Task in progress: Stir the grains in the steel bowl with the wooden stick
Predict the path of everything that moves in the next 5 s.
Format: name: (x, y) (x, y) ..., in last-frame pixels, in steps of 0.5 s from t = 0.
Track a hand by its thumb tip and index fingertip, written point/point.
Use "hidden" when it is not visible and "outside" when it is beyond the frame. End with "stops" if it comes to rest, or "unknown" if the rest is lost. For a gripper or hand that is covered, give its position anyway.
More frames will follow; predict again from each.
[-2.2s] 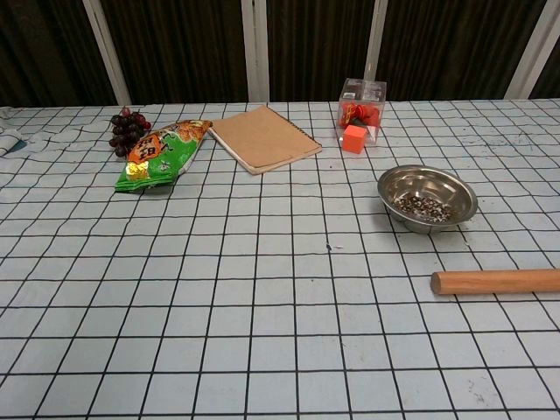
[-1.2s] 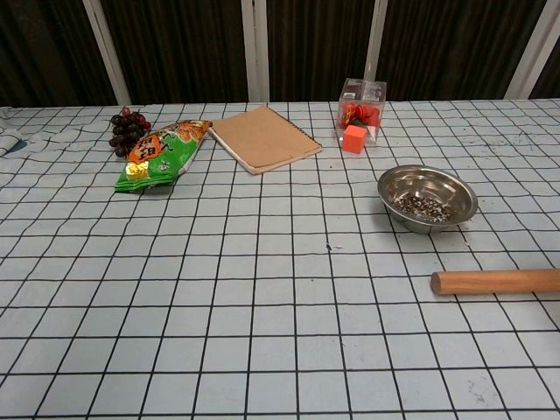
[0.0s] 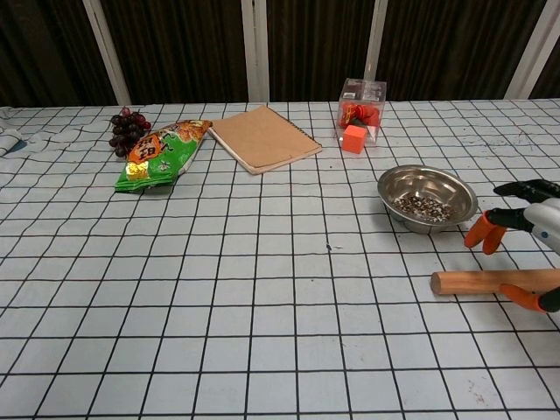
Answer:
wooden stick: (497, 282) (497, 282) (497, 281) (497, 281) (497, 283) (497, 274) (504, 238) (522, 173) (551, 106) (527, 90) (489, 83)
robot hand with orange fingertips: (501, 288)/(467, 244) (482, 291)/(463, 265) (473, 292)/(457, 270) (469, 294)/(455, 272) (468, 293)/(459, 270) (467, 281)/(459, 257) (475, 241)/(468, 213) (501, 172)/(499, 137) outside outside (516, 3)/(536, 0)

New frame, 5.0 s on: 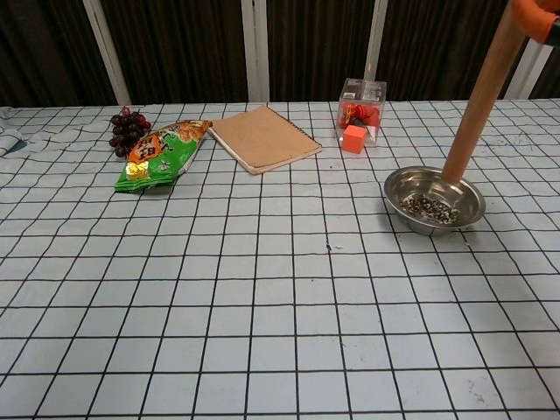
wooden stick: (489, 83) (470, 89) (456, 111) (446, 128) (442, 113) (452, 119) (452, 127) (463, 92) (513, 111) (554, 115) (553, 130)
robot hand with orange fingertips: (516, 3)/(536, 0) (491, 19)/(513, 2) (467, 58)/(490, 41) (453, 82)/(476, 65) (449, 59)/(473, 39) (460, 66)/(483, 48) (458, 77)/(481, 59) (474, 30)/(501, 10) outside outside outside

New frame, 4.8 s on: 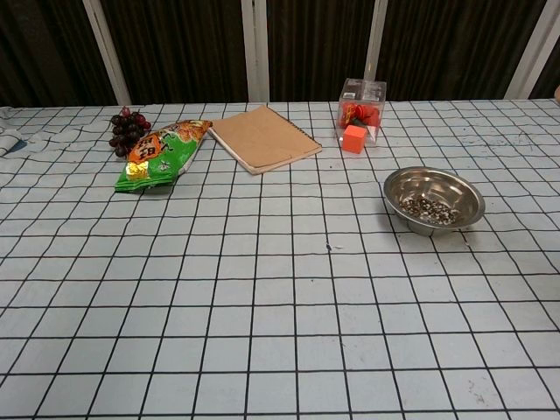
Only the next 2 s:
wooden stick: (557, 94) (547, 183) (538, 228) (528, 262) (524, 276)
robot hand with orange fingertips: outside (558, 219)/(549, 189) (547, 243)/(532, 216) (553, 265)/(515, 226) (558, 218)/(541, 171)

